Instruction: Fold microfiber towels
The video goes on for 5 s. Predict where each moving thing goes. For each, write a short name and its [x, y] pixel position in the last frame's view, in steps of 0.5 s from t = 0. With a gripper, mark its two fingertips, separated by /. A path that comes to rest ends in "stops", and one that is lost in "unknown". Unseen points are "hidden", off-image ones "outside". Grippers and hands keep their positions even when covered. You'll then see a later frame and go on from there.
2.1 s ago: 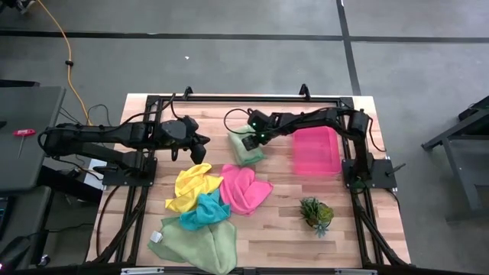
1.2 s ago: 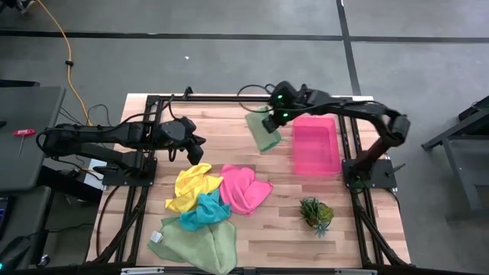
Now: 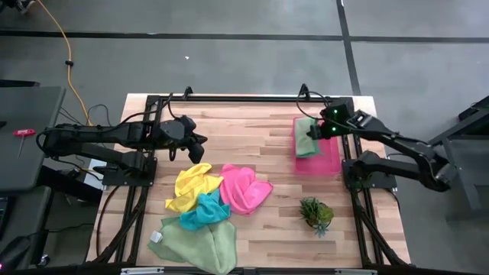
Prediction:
folded mint green towel: [307, 137] [307, 140] [302, 141] [299, 140] stops
pink plastic bin: [316, 146] [315, 144] [308, 144] [306, 143] stops
robot's left gripper: [207, 139]/[207, 139] [207, 139]/[207, 139] [207, 139]/[207, 139] [207, 139]/[207, 139] [207, 139]/[207, 139] [207, 139]/[207, 139] [214, 141]/[214, 141] [210, 150]/[210, 154] [181, 193]/[184, 201] [174, 212]/[181, 217] [178, 218]/[184, 222]
robot's right gripper: [307, 135]/[307, 135] [309, 138]/[309, 138] [303, 137]/[303, 137] [301, 139]/[301, 139] [297, 137]/[301, 138] [303, 120]/[310, 118] [279, 129]/[282, 124] [274, 135]/[277, 128] [274, 135]/[277, 128] [275, 131]/[278, 125] [275, 130]/[279, 124]

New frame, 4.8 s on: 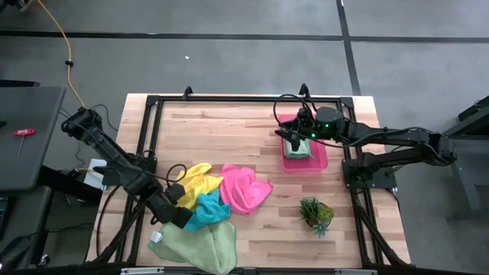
teal microfiber towel: [206, 212] [206, 212] [206, 193] [206, 170] [210, 140] [219, 136] [222, 145] stops
robot's left gripper: [177, 218]/[184, 222] [180, 217]/[185, 220] [182, 218]/[182, 218] [189, 167]/[189, 167] [202, 97]/[202, 97] [219, 137]/[219, 137] [218, 129]/[218, 129] [217, 135]/[217, 135] [217, 135]/[217, 135] [217, 134]/[217, 134] [204, 115]/[204, 115]
robot's right gripper: [275, 131]/[278, 125] [275, 130]/[279, 124] [275, 130]/[279, 124] [276, 130]/[279, 124] [276, 129]/[280, 123] [275, 131]/[279, 125] [262, 153]/[265, 145] [242, 158]/[243, 149] [239, 162]/[241, 155] [240, 159]/[240, 159] [241, 153]/[242, 153]

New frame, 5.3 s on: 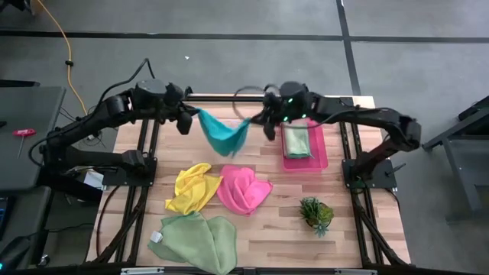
teal microfiber towel: [224, 135] [224, 111] [230, 96] [232, 99] [230, 123] [228, 138] [226, 142] [224, 147] stops
robot's left gripper: [199, 110]/[199, 110] [193, 93]/[193, 93] [196, 79]/[196, 79] [194, 89]/[194, 89] [193, 139]/[193, 139] [192, 164]/[192, 164] [192, 160]/[192, 160] [193, 158]/[193, 158] [193, 168]/[193, 168] [191, 161]/[193, 165] [188, 162]/[186, 169]
robot's right gripper: [250, 120]/[250, 120] [260, 100]/[260, 100] [271, 80]/[271, 80] [269, 91]/[269, 91] [261, 130]/[261, 130] [264, 164]/[264, 164] [270, 156]/[270, 156] [253, 158]/[253, 158] [250, 164]/[250, 161] stops

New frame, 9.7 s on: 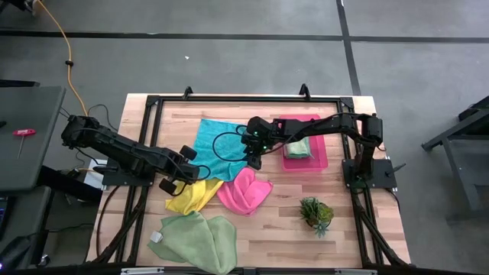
robot's right gripper: [243, 160]/[244, 153] [238, 165]/[238, 157] [232, 165]/[231, 158] [231, 167]/[229, 159] [229, 165]/[227, 161] [228, 171]/[227, 169] [243, 172]/[243, 172] [241, 167]/[241, 167] [234, 171]/[235, 165] stops

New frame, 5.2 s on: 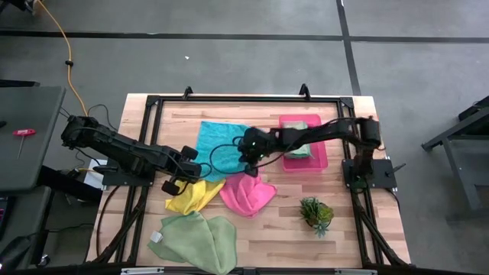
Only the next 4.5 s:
teal microfiber towel: [223, 150] [225, 145] [225, 125] [224, 102] [222, 98] [222, 109] [228, 100] [224, 76] [226, 106] [227, 124]
robot's left gripper: [187, 173]/[187, 173] [191, 164]/[191, 164] [196, 130]/[196, 130] [181, 91]/[181, 91] [180, 73]/[180, 73] [182, 108]/[182, 108] [187, 77]/[187, 77] [181, 64]/[181, 64] [186, 116]/[186, 116] [187, 151]/[187, 151]
robot's right gripper: [240, 160]/[240, 160] [251, 147]/[251, 147] [248, 126]/[248, 126] [255, 79]/[255, 79] [260, 79]/[260, 79] [256, 96]/[256, 96] [266, 71]/[266, 71] [262, 76]/[262, 76] [257, 115]/[257, 115] [259, 147]/[259, 147]

